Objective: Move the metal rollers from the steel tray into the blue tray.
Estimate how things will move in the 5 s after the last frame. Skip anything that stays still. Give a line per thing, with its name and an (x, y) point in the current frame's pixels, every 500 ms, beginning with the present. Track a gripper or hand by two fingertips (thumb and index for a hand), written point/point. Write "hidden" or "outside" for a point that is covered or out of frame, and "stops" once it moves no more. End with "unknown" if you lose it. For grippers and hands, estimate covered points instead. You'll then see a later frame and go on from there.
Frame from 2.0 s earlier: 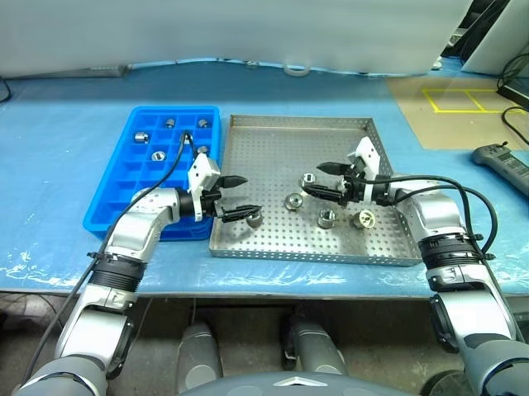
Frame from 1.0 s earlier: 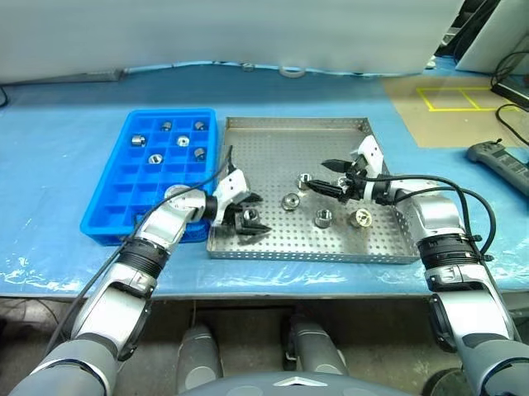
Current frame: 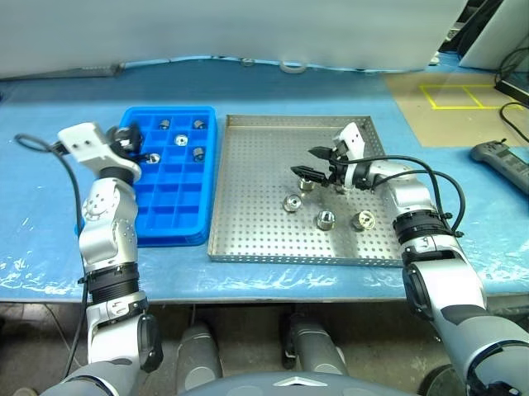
metal roller: (123, 137) (112, 159) (112, 158) (132, 166) hidden hidden (70, 211) hidden hidden (161, 160) (141, 167)
metal roller: (292, 203) (302, 204) (303, 204) (303, 203) (292, 204) (271, 204) (247, 198) (190, 177) (139, 173) (133, 179) (209, 158)
metal roller: (307, 183) (316, 183) (317, 183) (317, 183) (304, 182) (279, 179) (269, 177) (300, 180) (328, 186) (334, 188) (320, 182)
metal roller: (343, 186) hidden hidden hidden hidden hidden (296, 172) hidden hidden hidden hidden
metal roller: (326, 220) (335, 222) (335, 223) (335, 222) (323, 217) (299, 207) (291, 201) (323, 210) hidden (349, 219) (340, 211)
metal roller: (364, 220) (372, 224) (372, 225) (372, 225) (359, 219) (334, 207) (318, 200) hidden hidden hidden (375, 219)
left gripper: (114, 128)/(136, 124) (103, 153)/(123, 146) (104, 152)/(124, 145) (123, 153)/(147, 146) (177, 159)/(200, 160) (240, 181)/(253, 191) (263, 189)/(270, 202) (189, 166)/(208, 166) (130, 156)/(153, 152) (125, 166)/(151, 158) (211, 138)/(234, 142)
right gripper: (308, 150)/(290, 168) (303, 158)/(287, 176) (303, 159)/(286, 177) (305, 158)/(288, 176) (325, 157)/(304, 171) (356, 157)/(329, 168) (356, 155)/(329, 166) (292, 144)/(271, 159) (262, 143)/(244, 159) (272, 148)/(253, 164) (323, 155)/(301, 167)

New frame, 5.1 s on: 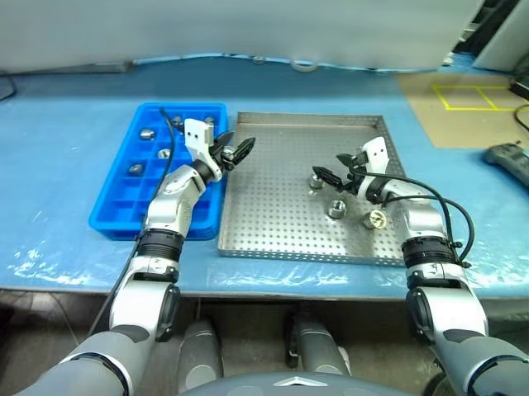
metal roller: (136, 169) (130, 170) hidden hidden hidden hidden hidden hidden (187, 149) stops
metal roller: (228, 153) (191, 150) (190, 148) (196, 155) (193, 154) (188, 151) (184, 150) (188, 148) (196, 144) (199, 136) (203, 140)
metal roller: (317, 181) (310, 179) hidden (330, 183) (344, 189) (366, 198) (364, 196) (361, 195) stops
metal roller: hidden hidden (368, 190) (368, 191) (384, 199) (408, 212) (406, 211) (403, 209) stops
metal roller: (337, 209) (331, 207) hidden (350, 213) (362, 220) (380, 232) (380, 230) (378, 228) stops
metal roller: (375, 219) hidden (384, 227) (384, 228) (398, 238) (420, 253) (418, 252) (416, 250) stops
left gripper: (233, 131)/(255, 138) (196, 126)/(213, 126) (199, 117)/(219, 118) (206, 119)/(230, 123) (199, 124)/(223, 126) outside (22, 203)/(59, 185) (33, 205)/(70, 188) (41, 204)/(77, 188) (55, 200)/(90, 186) (67, 199)/(102, 187)
right gripper: (336, 156)/(312, 167) (258, 134)/(242, 136) (215, 140)/(206, 144) (203, 150)/(196, 156) (190, 151)/(182, 158) (185, 148)/(173, 158) (188, 145)/(174, 161) (193, 143)/(183, 160) (198, 139)/(190, 156) (199, 130)/(189, 145) (201, 132)/(193, 147)

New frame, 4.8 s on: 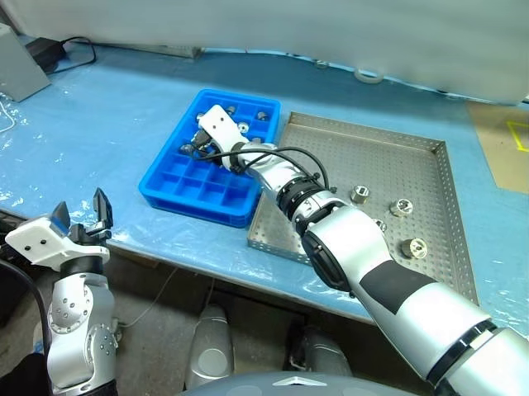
metal roller: (187, 149) (186, 149) (186, 149) hidden hidden (112, 179) (90, 193) (61, 215) (55, 218) (133, 176) (186, 149)
metal roller: (200, 138) (208, 143) (212, 148) (207, 154) (203, 161) (178, 171) (143, 186) (117, 201) (113, 203) (182, 176) (229, 158)
metal roller: (360, 194) (359, 194) (357, 193) (346, 189) (335, 184) (307, 178) (275, 175) (253, 174) (220, 149) (146, 168) (102, 179)
metal roller: (402, 207) (401, 207) (400, 206) hidden hidden (329, 177) (312, 172) (290, 168) (285, 167) (353, 185) (398, 198)
metal roller: (377, 227) (376, 226) (373, 225) (362, 220) (351, 214) (326, 206) (297, 198) (278, 194) (275, 193) (335, 209) (373, 219)
metal roller: (414, 248) (414, 247) (413, 247) hidden hidden (347, 209) (331, 202) (311, 194) (308, 192) (372, 219) (412, 238)
left gripper: (64, 200)/(98, 187) (73, 197)/(107, 186) (87, 190)/(119, 181) (130, 162)/(157, 161) (172, 135)/(195, 142) (226, 138)/(245, 150) (257, 151)/(277, 160) (252, 160)/(267, 163) (221, 138)/(236, 139) (140, 155)/(164, 152) (93, 164)/(120, 161)
right gripper: (201, 131)/(191, 147) (202, 133)/(196, 148) (211, 134)/(205, 149) (251, 134)/(238, 145) (290, 133)/(270, 140) (348, 142)/(323, 146) (384, 161)/(355, 162) (392, 168)/(361, 168) (341, 156)/(314, 157) (254, 149)/(232, 158) (224, 152)/(204, 165)
human hand: outside outside outside outside outside outside (484, 304)/(488, 314) outside (461, 279)/(465, 295) outside outside

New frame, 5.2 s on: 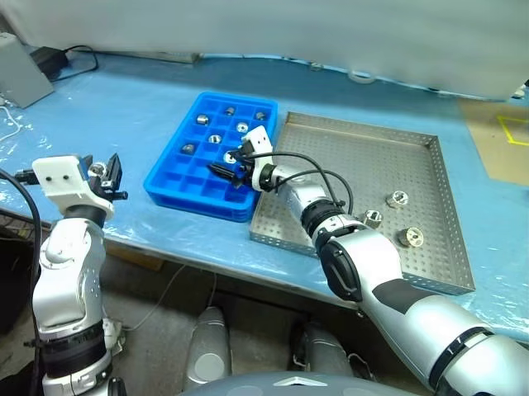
metal roller: (188, 148) (181, 150) (177, 151) (169, 154) (144, 165) (121, 175) (112, 178) (132, 170) (155, 160) (175, 152) (175, 151)
metal roller: (231, 157) (224, 159) (220, 159) (212, 160) (187, 167) (165, 172) (163, 174) (268, 168) (348, 168) (337, 183) hidden
metal roller: (98, 171) (120, 175) (143, 184) (152, 191) (128, 204) (106, 216) (97, 224) hidden hidden (155, 188) (155, 188)
metal roller: (398, 199) (392, 198) (389, 197) (382, 194) (357, 184) (336, 176) (328, 172) (279, 164) (232, 158) (212, 156) (216, 152)
metal roller: (372, 219) (368, 219) (365, 218) (359, 215) (338, 207) (319, 200) (312, 199) hidden hidden (367, 217) (368, 218)
metal roller: (411, 238) (406, 237) (403, 235) (397, 232) (375, 218) (355, 207) (349, 205) (365, 212) (385, 222) (403, 232) (404, 233)
left gripper: (89, 156)/(116, 153) (102, 149)/(130, 149) (111, 143)/(142, 145) (153, 129)/(182, 139) (221, 143)/(242, 159) (274, 157)/(288, 177) (260, 167)/(275, 187) (201, 165)/(224, 179) (142, 167)/(173, 175) (107, 183)/(143, 185) (100, 199)/(138, 199)
right gripper: (227, 153)/(207, 166) (231, 149)/(212, 161) (236, 146)/(219, 158) (264, 146)/(243, 155) (314, 150)/(291, 157) (351, 155)/(325, 160) (326, 164)/(303, 168) (276, 156)/(258, 164) (229, 150)/(214, 160) (211, 148)/(194, 159) (212, 144)/(199, 154)
human hand: outside outside outside outside outside (167, 118)/(158, 117) (168, 179)/(160, 171) (276, 172)/(263, 164) (358, 172)/(343, 163) (355, 198)/(346, 183) (374, 210)/(364, 194)

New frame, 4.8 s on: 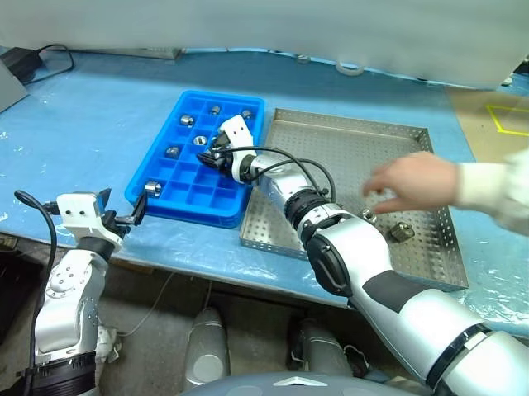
metal roller: (172, 152) (179, 150) (184, 149) (186, 148) hidden (167, 153) hidden (160, 156) (160, 156) (160, 157) (138, 165)
metal roller: hidden hidden (339, 208) (339, 207) (304, 200) hidden hidden hidden hidden (316, 201) (300, 199)
metal roller: (152, 189) (159, 186) (163, 184) (164, 182) (129, 196) hidden hidden hidden hidden hidden (116, 209)
metal roller: (214, 153) (218, 151) (224, 151) (229, 153) (195, 159) (212, 156) (209, 157) (206, 158) (206, 159) hidden (181, 165)
metal roller: (367, 217) (369, 219) (374, 222) (376, 221) hidden (356, 211) (354, 210) (352, 209) (351, 209) hidden (331, 204)
metal roller: (402, 232) (407, 235) (412, 239) (412, 237) (379, 216) (393, 224) (389, 223) (386, 221) (385, 221) hidden (367, 212)
left gripper: (110, 189)/(145, 191) (85, 215)/(126, 210) (90, 206)/(130, 203) (118, 183)/(154, 186) (183, 157)/(211, 168) (187, 164)/(209, 174) (205, 149)/(214, 154) (218, 157)/(224, 161) (215, 154)/(230, 162) (245, 137)/(264, 155) (280, 168)/(294, 191)
right gripper: (212, 145)/(197, 155) (213, 143)/(202, 153) (216, 141)/(209, 152) (215, 134)/(205, 149) (262, 148)/(248, 152) (231, 144)/(222, 148) (248, 151)/(239, 154) (253, 154)/(246, 156) (254, 154)/(246, 157) (293, 128)/(274, 134) (354, 123)/(344, 125)

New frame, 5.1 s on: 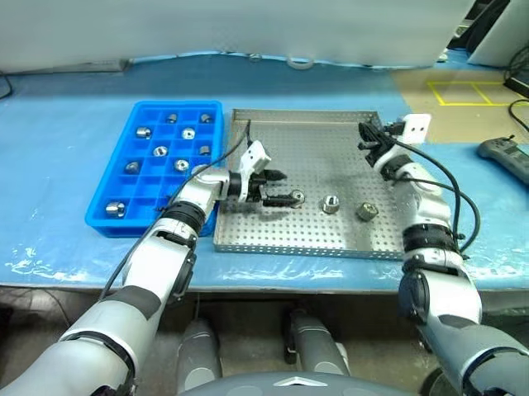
metal roller: (132, 167) (117, 177) (118, 174) (174, 153) hidden (161, 157) hidden hidden (155, 160) (146, 164) (148, 163)
metal roller: (296, 198) (286, 197) (225, 124) (142, 169) (160, 161) (177, 181) (176, 178) (172, 180) (169, 181) (163, 184) hidden
metal roller: (116, 209) (101, 221) (103, 218) (155, 190) hidden hidden hidden hidden (136, 197) (128, 203) hidden
metal roller: (181, 165) (166, 172) hidden (220, 157) (207, 158) (207, 159) hidden hidden hidden (191, 164) hidden
metal roller: (331, 204) (317, 200) (321, 200) (363, 210) hidden hidden hidden hidden (355, 219) hidden (288, 201)
metal roller: (367, 212) (351, 204) hidden (403, 232) (391, 225) (390, 224) (390, 224) (387, 223) (383, 221) hidden (302, 210)
left gripper: (287, 177)/(299, 200) (283, 189)/(292, 205) (216, 121)/(237, 128) (130, 172)/(154, 169) (150, 163)/(171, 163) (170, 158)/(192, 161) (195, 148)/(214, 157) (216, 156)/(235, 168) (237, 164)/(255, 178) (245, 163)/(263, 178) (217, 157)/(235, 170)
right gripper: (367, 123)/(360, 124) (371, 134)/(364, 134) (286, 148)/(256, 148) (212, 125)/(198, 141) (225, 135)/(211, 151) (241, 131)/(225, 146) (276, 143)/(264, 157) (304, 163)/(295, 175) (332, 183)/(327, 194) (347, 207)/(344, 219) (309, 172)/(305, 182)

